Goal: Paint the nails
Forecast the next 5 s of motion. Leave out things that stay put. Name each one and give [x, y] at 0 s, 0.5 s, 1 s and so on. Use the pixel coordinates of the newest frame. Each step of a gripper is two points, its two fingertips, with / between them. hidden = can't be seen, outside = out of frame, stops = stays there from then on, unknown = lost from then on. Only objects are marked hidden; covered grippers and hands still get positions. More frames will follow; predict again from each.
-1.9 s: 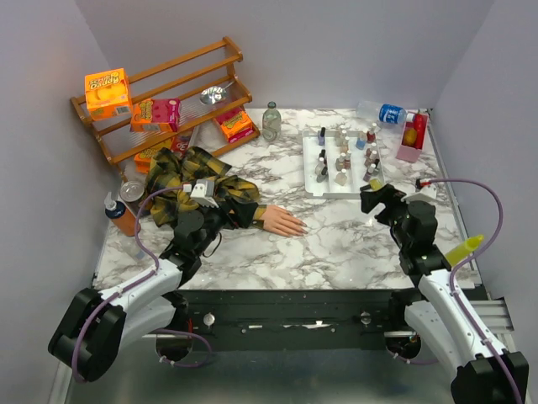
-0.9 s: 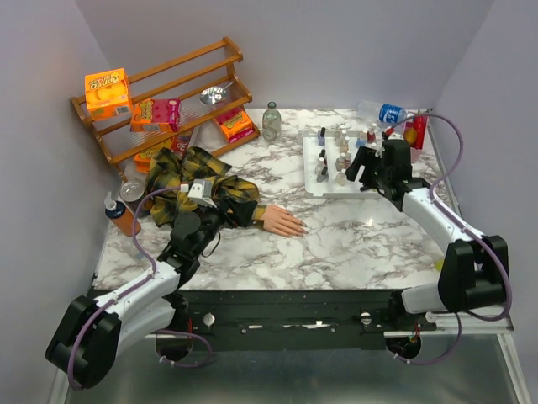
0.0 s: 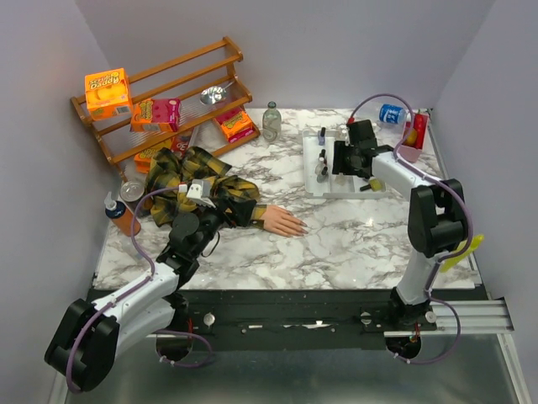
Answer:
robot's left gripper: [234, 197]/[255, 200] [233, 197]/[255, 200] [233, 197]/[255, 200] [234, 198]/[255, 201] [234, 198]/[255, 201] [234, 198]/[255, 201] [234, 199]/[255, 202] [234, 199]/[255, 202] [234, 199]/[255, 202] [237, 201]/[258, 203] [247, 201]/[267, 206]
robot's right gripper: [333, 172]/[349, 172] [333, 175]/[348, 176] [335, 179]/[345, 179] [335, 179]/[344, 179] [334, 178]/[346, 178] [334, 184]/[347, 184] [335, 183]/[344, 183] [334, 180]/[345, 179] [334, 178]/[342, 177] [337, 174]/[343, 173] [336, 203]/[342, 202]

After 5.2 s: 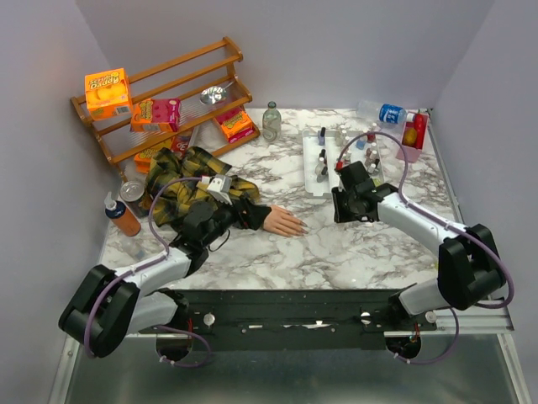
robot's left gripper: [251, 202]/[270, 208] [261, 203]/[280, 211] [267, 205]/[285, 214] [285, 211]/[303, 225] [294, 216]/[312, 234] [294, 204]/[315, 219] [291, 205]/[311, 222] [291, 207]/[310, 226] [302, 213]/[319, 234] [306, 212]/[323, 234] [311, 215]/[326, 238]
robot's right gripper: [336, 219]/[342, 218] [325, 224]/[337, 222] [326, 224]/[343, 222] [335, 221]/[350, 220] [333, 213]/[345, 213] [332, 220]/[344, 218] [327, 223]/[337, 221] [329, 223]/[333, 222] [327, 218]/[330, 218] [323, 224]/[326, 223] [321, 227]/[324, 226]

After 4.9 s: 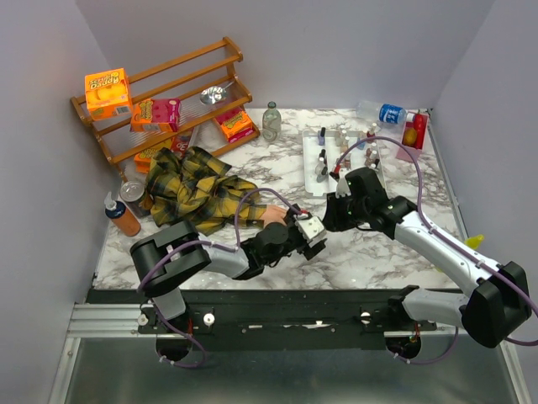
pale nail polish bottle: [322, 230] [322, 230] [322, 231] [320, 238] [317, 246] [318, 240] [316, 229] [315, 226] [315, 226] [315, 233] [314, 247]
white nail polish brush cap: hidden hidden hidden hidden [322, 242] [324, 234] [320, 222] [319, 220] [319, 220] [318, 226] [318, 237]
robot's left gripper: [310, 215]/[326, 238] [310, 218]/[323, 238] [317, 226]/[322, 235] [320, 231]/[325, 242] [324, 244]/[326, 256] [320, 240]/[323, 251] [314, 224]/[321, 233] [314, 224]/[321, 233] [314, 224]/[321, 233] [318, 232]/[322, 241] [319, 247]/[320, 258]
robot's right gripper: [321, 226]/[325, 225] [321, 226]/[324, 225] [321, 226]/[324, 226] [323, 230]/[325, 229] [323, 239]/[325, 238] [318, 224]/[330, 219] [318, 216]/[329, 214] [314, 212]/[323, 211] [316, 214]/[318, 213] [314, 219]/[316, 217] [311, 227]/[312, 224]

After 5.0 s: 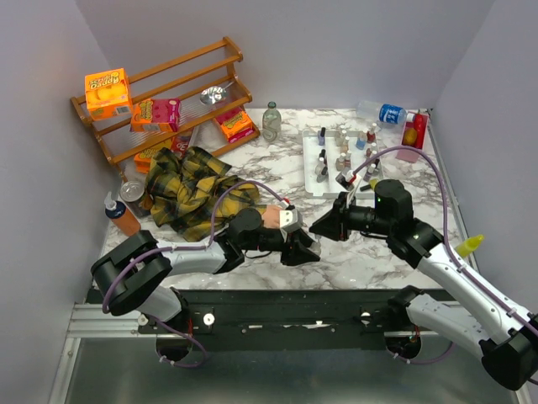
pale nail polish bottle: [314, 247] [315, 244] [316, 240] [318, 237] [321, 236] [320, 237] [321, 244] stops
white nail polish brush cap: [318, 237] [318, 235] [319, 232] [322, 229] [326, 228] [325, 230] [325, 237] stops
robot's left gripper: [319, 247]/[320, 258] [319, 244]/[321, 254] [319, 238]/[321, 248] [319, 234]/[322, 243] [321, 229]/[327, 238] [319, 233]/[325, 242] [322, 239]/[327, 248] stops
robot's right gripper: [311, 227]/[312, 224] [313, 225]/[315, 223] [314, 226]/[318, 221] [318, 218]/[333, 209] [327, 218]/[343, 214] [327, 228]/[341, 226] [325, 231]/[338, 230] [324, 233]/[334, 232] [323, 235]/[333, 234] [325, 234]/[328, 234] [326, 232]/[329, 232]

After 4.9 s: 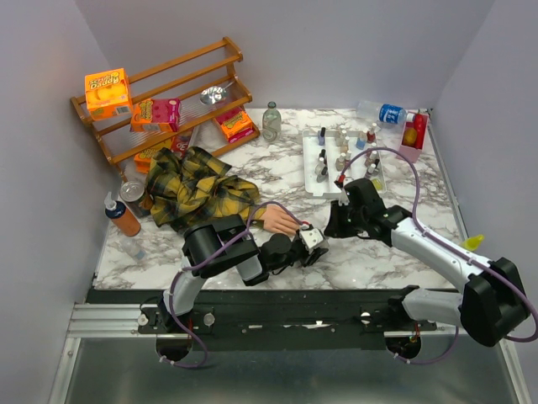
white nail polish brush cap: [326, 237] [329, 235] [331, 232] [331, 232] [331, 233] [331, 232] stops
robot's right gripper: [326, 232]/[329, 232] [329, 231]/[331, 230] [332, 228]/[335, 227] [331, 227]/[334, 227] [330, 229]/[333, 229] [329, 231]/[332, 230] [329, 230]/[332, 229] [337, 226]/[340, 226] stops

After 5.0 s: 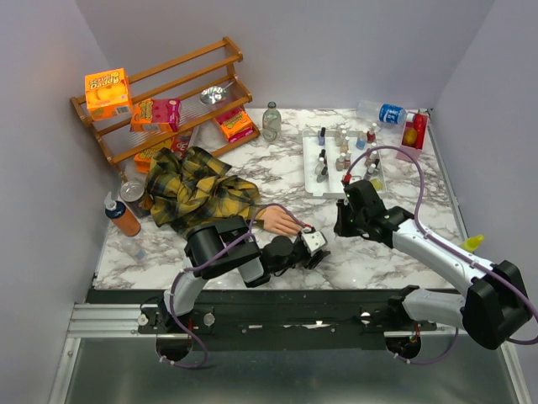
white nail polish brush cap: [335, 233] hidden hidden [335, 215] [331, 212] [322, 207] [311, 211] [301, 227] [296, 229] [292, 231] [291, 231]
robot's left gripper: [322, 238]/[330, 251] [320, 231]/[330, 247] [300, 221]/[315, 236] [256, 211]/[284, 214] [226, 204]/[249, 187] [216, 217]/[234, 198] [221, 218]/[236, 200] [225, 214]/[235, 202] stops
robot's right gripper: [336, 229]/[340, 229] [338, 216]/[341, 216] [339, 211]/[342, 211] [337, 210]/[340, 210] [334, 208]/[337, 208] [323, 201]/[326, 200] [312, 207]/[315, 206] [300, 221]/[302, 220] [293, 225]/[295, 224] stops

